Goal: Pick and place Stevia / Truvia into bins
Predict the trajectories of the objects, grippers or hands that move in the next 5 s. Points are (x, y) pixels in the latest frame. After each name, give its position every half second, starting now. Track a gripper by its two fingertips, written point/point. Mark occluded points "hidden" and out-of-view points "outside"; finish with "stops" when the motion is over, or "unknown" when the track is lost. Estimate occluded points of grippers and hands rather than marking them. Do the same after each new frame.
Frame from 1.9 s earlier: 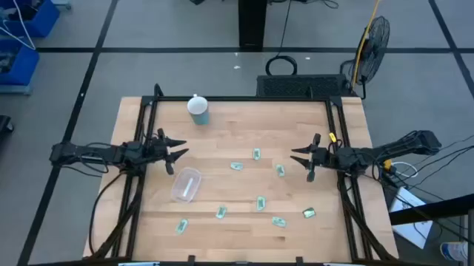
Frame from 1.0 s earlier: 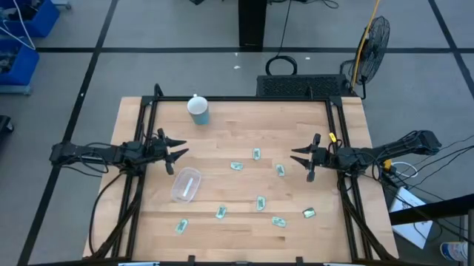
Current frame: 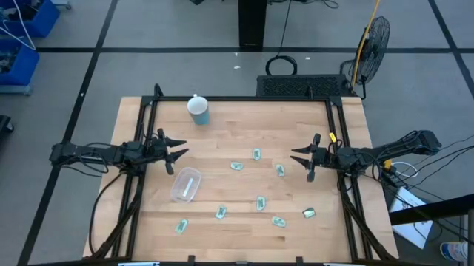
robot's left gripper: (187, 143)/(189, 150) (187, 143)/(189, 150) (187, 143)/(189, 150) (187, 143)/(189, 150) (184, 136)/(187, 142) (182, 140)/(180, 146) (175, 156)/(168, 161) (188, 159)/(185, 166) (197, 189)/(195, 196) (205, 187)/(205, 195) (209, 149)/(212, 156)
robot's right gripper: (290, 157)/(292, 152) (290, 157)/(292, 152) (290, 157)/(292, 152) (290, 157)/(292, 152) (290, 157)/(292, 152) (290, 157)/(292, 152) (290, 157)/(292, 152) (290, 157)/(292, 152) (290, 157)/(292, 152) (291, 154)/(292, 149) (281, 146)/(284, 139)

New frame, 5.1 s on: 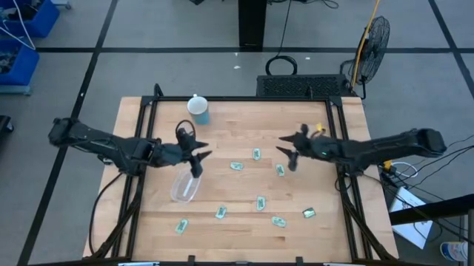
green sweetener packet: (256, 154) (256, 154) (256, 154) (247, 151) (233, 148) (227, 146) (225, 146) (218, 151) (202, 159) hidden (190, 183)
robot's left gripper: (209, 144)/(212, 151) (209, 140)/(212, 147) (208, 143)/(211, 150) (207, 148)/(210, 154) (221, 151)/(224, 156) (224, 143)/(228, 149) (225, 145)/(228, 148) (224, 150)/(224, 150) (190, 172)/(190, 172) (187, 180)/(188, 182) (198, 170)/(200, 173)
robot's right gripper: (275, 146)/(278, 138) (256, 147)/(260, 142) (255, 150)/(257, 146) (244, 151)/(244, 150) (228, 140)/(228, 140) (227, 142)/(227, 142) (226, 144)/(226, 144) (226, 147)/(229, 139) (239, 157)/(243, 148) (247, 161)/(251, 151) (268, 171)/(271, 161)

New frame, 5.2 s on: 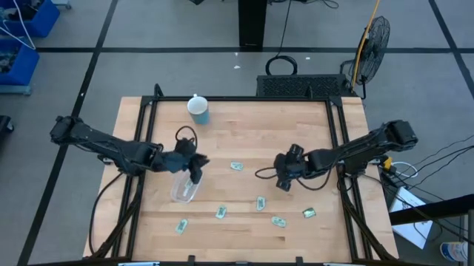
green sweetener packet: hidden (280, 170) (278, 168) (274, 169) (270, 171) (268, 172) (267, 171) (264, 167) (255, 159) (247, 155) (244, 153)
robot's left gripper: (208, 157)/(210, 160) (211, 145)/(213, 148) (211, 141)/(213, 144) (213, 144)/(216, 148) (222, 148)/(224, 152) (226, 155)/(228, 159) (227, 155)/(229, 158) (227, 155)/(229, 159) (230, 153)/(231, 157) (241, 153)/(242, 157) (241, 150)/(242, 154)
robot's right gripper: (277, 170)/(281, 161) (278, 170)/(282, 164) (276, 162)/(280, 156) (276, 164)/(279, 160) (262, 157)/(262, 157) (268, 169)/(269, 167) (267, 170)/(269, 164) (263, 166)/(263, 166) (252, 154)/(252, 154) (247, 154)/(247, 154) (246, 152)/(246, 152)

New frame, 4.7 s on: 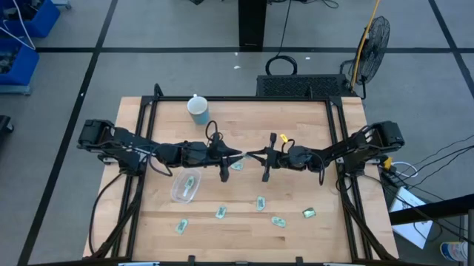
green sweetener packet: (244, 154) (244, 153) (236, 155) (226, 157) (218, 159) hidden hidden hidden (190, 183) stops
robot's left gripper: (241, 153)/(243, 157) (241, 150)/(243, 155) (242, 153)/(242, 154) (242, 154)/(242, 154) (206, 165)/(206, 165) (189, 183)/(189, 183) (192, 182)/(193, 183) (193, 176)/(195, 180) (210, 155)/(213, 159) (210, 152)/(213, 155) (210, 151)/(213, 155)
robot's right gripper: (247, 153)/(247, 153) (246, 151)/(246, 151) (246, 150)/(246, 150) (245, 153)/(246, 149) (246, 157)/(248, 150) (246, 151)/(248, 144) (244, 160)/(245, 151) (244, 163)/(245, 154) (239, 170)/(239, 162) stops

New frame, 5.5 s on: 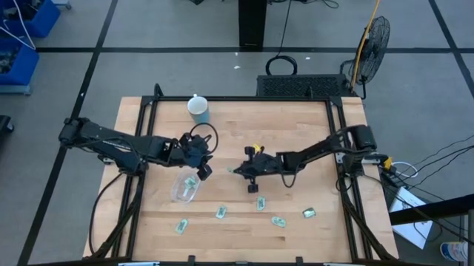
green sweetener packet: (233, 171) (211, 175) (195, 176) (192, 176) (192, 177) (192, 177) (192, 177) (192, 177) (192, 177) (192, 177) hidden
green sweetener packet: (181, 226) (181, 226) (181, 226) (181, 226) (181, 226) hidden hidden hidden hidden hidden (182, 190)
robot's left gripper: (210, 152)/(213, 156) (203, 139)/(206, 142) (192, 133)/(195, 137) (197, 154)/(199, 158) (188, 201)/(188, 206) (179, 223)/(181, 227) (177, 222)/(180, 225) (178, 221)/(181, 224) (183, 218)/(183, 218) (181, 182)/(181, 182) (183, 175)/(186, 181)
robot's right gripper: (233, 170)/(233, 170) (214, 179)/(214, 179) (196, 175)/(195, 173) (212, 176)/(211, 169) (255, 168)/(256, 161) (269, 149)/(271, 142) (267, 149)/(268, 141) (263, 146)/(265, 139) (263, 148)/(264, 141) (258, 154)/(259, 147) (263, 174)/(263, 167)

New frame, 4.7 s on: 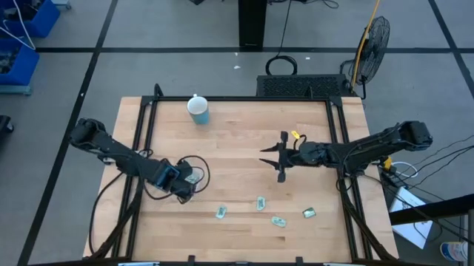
green sweetener packet: (261, 203) (261, 203) (261, 203) (257, 189) (252, 163) (247, 154) (246, 155) (243, 158) hidden hidden hidden
robot's left gripper: (179, 181)/(180, 182) (191, 169)/(193, 175) (218, 151)/(220, 157) (219, 147)/(221, 153) (229, 149)/(231, 155) (241, 145)/(245, 155) (245, 149)/(248, 157) (246, 155)/(246, 157) (220, 160)/(220, 160) (191, 188)/(191, 188) (189, 187)/(191, 192)
robot's right gripper: (260, 158)/(260, 151) (263, 186)/(262, 179) (262, 203)/(262, 197) (260, 193)/(260, 190) (252, 156)/(252, 156) (249, 153)/(249, 153) (248, 153)/(248, 153) (246, 158)/(247, 155) (248, 163)/(251, 155) (253, 160)/(256, 153) (260, 178)/(261, 170)

